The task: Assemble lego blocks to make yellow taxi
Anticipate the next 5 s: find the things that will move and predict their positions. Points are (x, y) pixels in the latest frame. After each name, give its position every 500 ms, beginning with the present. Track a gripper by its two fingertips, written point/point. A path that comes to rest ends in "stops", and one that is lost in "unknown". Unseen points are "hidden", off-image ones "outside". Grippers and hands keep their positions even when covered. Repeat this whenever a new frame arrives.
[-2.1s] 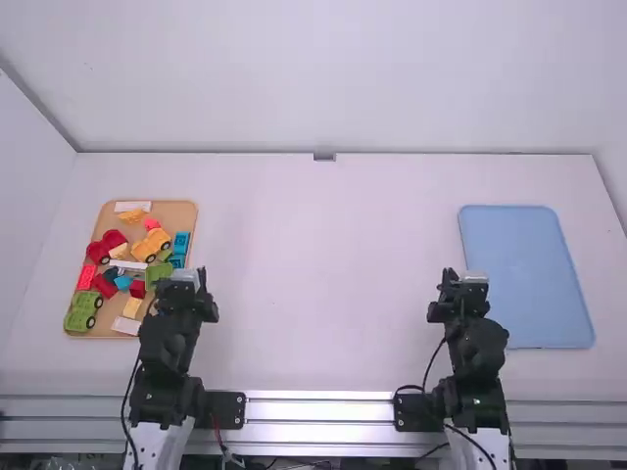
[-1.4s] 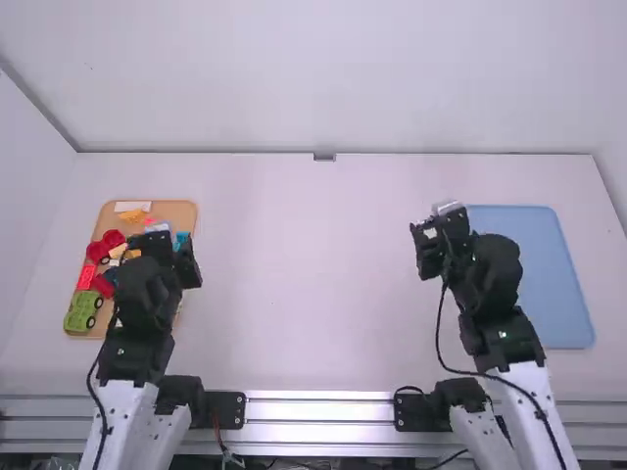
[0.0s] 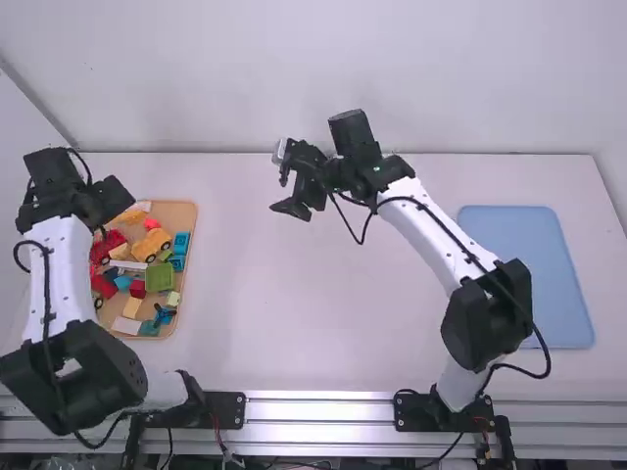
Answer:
yellow wheeled car base: (151, 245) (151, 245) (151, 245) (151, 245) (151, 245) (151, 245) (151, 245) (151, 245) (149, 240) (156, 224) (207, 225)
robot's left gripper: (83, 224)/(121, 196) (72, 235)/(110, 204) (58, 256)/(99, 225) (86, 239)/(128, 224) (109, 242)/(147, 232) (131, 239)/(162, 251) (132, 243)/(157, 257) (136, 244)/(158, 257) (139, 250)/(155, 259) (125, 228)/(145, 236) (202, 204)/(215, 220)
robot's right gripper: (273, 205)/(281, 163) (271, 203)/(284, 163) (270, 200)/(282, 159) (263, 203)/(274, 160) (261, 200)/(274, 157) (261, 199)/(276, 157) (262, 198)/(277, 156) (263, 198)/(278, 156) (263, 199)/(278, 157) (268, 195)/(285, 154) (297, 185)/(319, 148)

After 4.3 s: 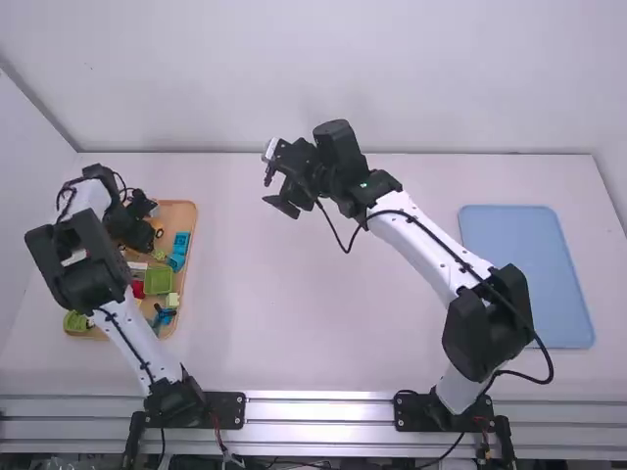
yellow wheeled car base: (145, 233) (171, 211) (260, 246) (303, 269) (315, 282) (319, 288) stops
robot's left gripper: (131, 242)/(150, 249) (159, 218)/(175, 230) (262, 236)/(267, 255) (313, 271)/(313, 292) (309, 267)/(311, 302) (295, 233)/(303, 269) (188, 183)/(228, 197) (96, 221)/(139, 197) (61, 261)/(96, 226) (76, 255)/(111, 226) (104, 252)/(123, 236)
robot's right gripper: (266, 196)/(282, 155) (282, 186)/(302, 148) (326, 176)/(352, 137) (351, 201)/(380, 165) (351, 203)/(381, 167) (343, 202)/(372, 164) (317, 194)/(343, 156) (288, 198)/(310, 157) (272, 201)/(291, 164) stops

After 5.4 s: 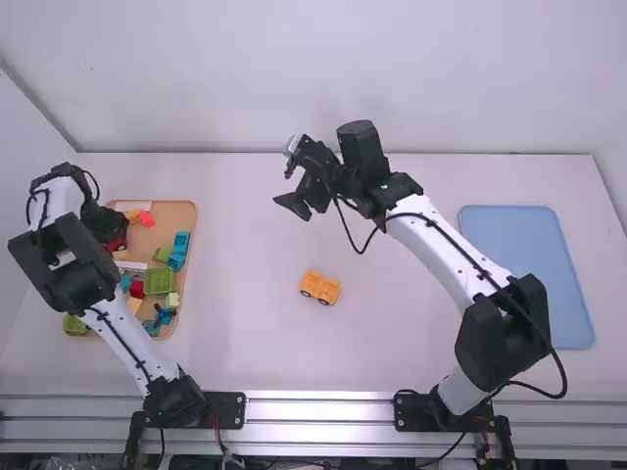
small light yellow brick: (119, 255) hidden hidden hidden hidden hidden hidden hidden hidden hidden (277, 213)
robot's left gripper: (111, 257)/(124, 239) (117, 259)/(126, 246) (118, 263)/(125, 250) (122, 265)/(127, 252) (124, 262)/(127, 253) (126, 259)/(131, 246) (129, 258)/(132, 249) (126, 255)/(129, 249) (104, 232)/(108, 226) (207, 182)/(215, 182) (274, 198)/(280, 203)
robot's right gripper: (277, 197)/(296, 159) (280, 196)/(299, 158) (284, 194)/(304, 157) (284, 195)/(304, 158) (284, 195)/(304, 158) (285, 197)/(305, 160) (285, 198)/(305, 161) (285, 198)/(305, 162) (285, 195)/(306, 159) (304, 185)/(325, 156) (315, 197)/(325, 180)

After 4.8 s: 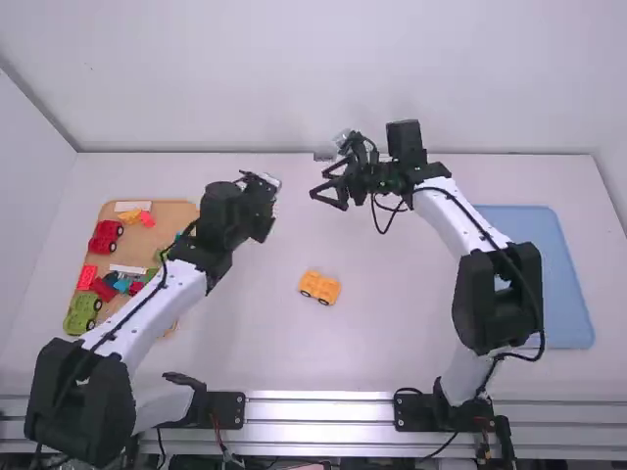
small light yellow brick: (268, 213) (287, 207) (303, 197) (307, 196) (311, 196) (319, 194) (320, 193) (315, 197) (312, 199) (312, 198) (307, 200)
robot's left gripper: (263, 195)/(270, 199) (289, 202)/(295, 207) (296, 196)/(302, 200) (305, 197)/(311, 201) (300, 194)/(317, 204) (298, 198)/(328, 220) (296, 186)/(306, 218) (306, 191)/(311, 222) (313, 199)/(316, 215) (314, 202)/(315, 209) (309, 203)/(313, 210)
robot's right gripper: (311, 192)/(323, 172) (305, 202)/(311, 184) (301, 204)/(308, 187) (301, 196)/(309, 185) (300, 194)/(304, 187) (312, 194)/(314, 187) (320, 193)/(319, 183) (315, 198)/(313, 188) (311, 200)/(309, 190) (311, 201)/(309, 191) (316, 190)/(325, 164)

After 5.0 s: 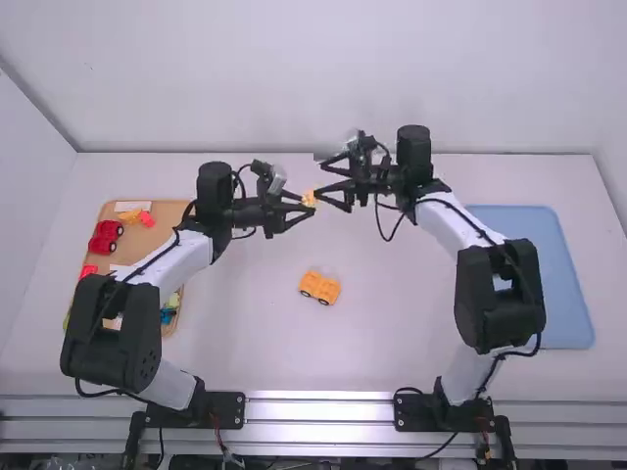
small light yellow brick: (309, 199) (289, 221) (276, 257) (279, 280) stops
robot's left gripper: (310, 202)/(313, 209) (277, 215)/(284, 221) (268, 259)/(270, 269) (276, 279)/(275, 289) (277, 265)/(277, 301) (257, 233)/(266, 270) (267, 244)/(271, 282) (276, 248)/(279, 285) (276, 256)/(281, 292) (275, 258)/(282, 292) (278, 267)/(284, 294)
robot's right gripper: (314, 193)/(321, 165) (320, 193)/(344, 163) (334, 189)/(359, 161) (334, 190)/(359, 161) (333, 187)/(359, 157) (338, 178)/(366, 149) (334, 212)/(356, 181) (330, 252)/(348, 220) (327, 277)/(344, 243) (324, 306)/(338, 270) (319, 303)/(331, 269)

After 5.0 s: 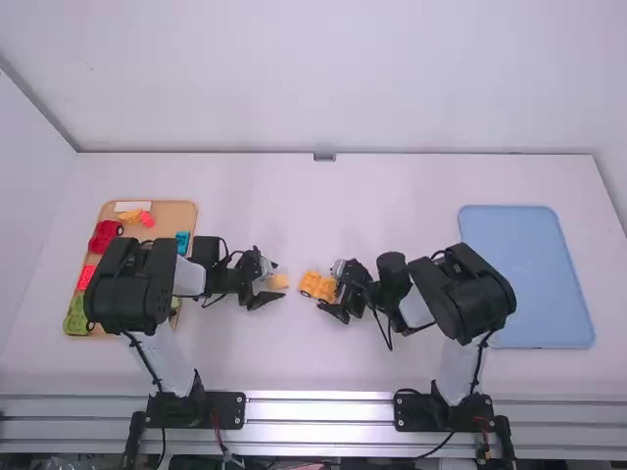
yellow wheeled car base: (319, 288) (319, 288) (319, 288) (320, 286) (324, 280) (329, 278) (330, 277) (331, 277) stops
small light yellow brick: (278, 282) (278, 281) (279, 280) (279, 279) (284, 276) (302, 271) (310, 272) (317, 273) stops
robot's left gripper: (278, 267)/(284, 294) (278, 271)/(282, 292) (279, 278)/(281, 285) (279, 278)/(281, 287) (283, 271)/(284, 282) (303, 271)/(304, 282) (312, 264)/(313, 274) (321, 270)/(321, 280) (318, 266)/(319, 276) stops
robot's right gripper: (319, 303)/(331, 269) (315, 306)/(326, 272) (316, 306)/(328, 272) (312, 296)/(321, 268) (324, 288)/(325, 269) (327, 292)/(326, 262) (330, 291)/(330, 261) (330, 286)/(330, 264) stops

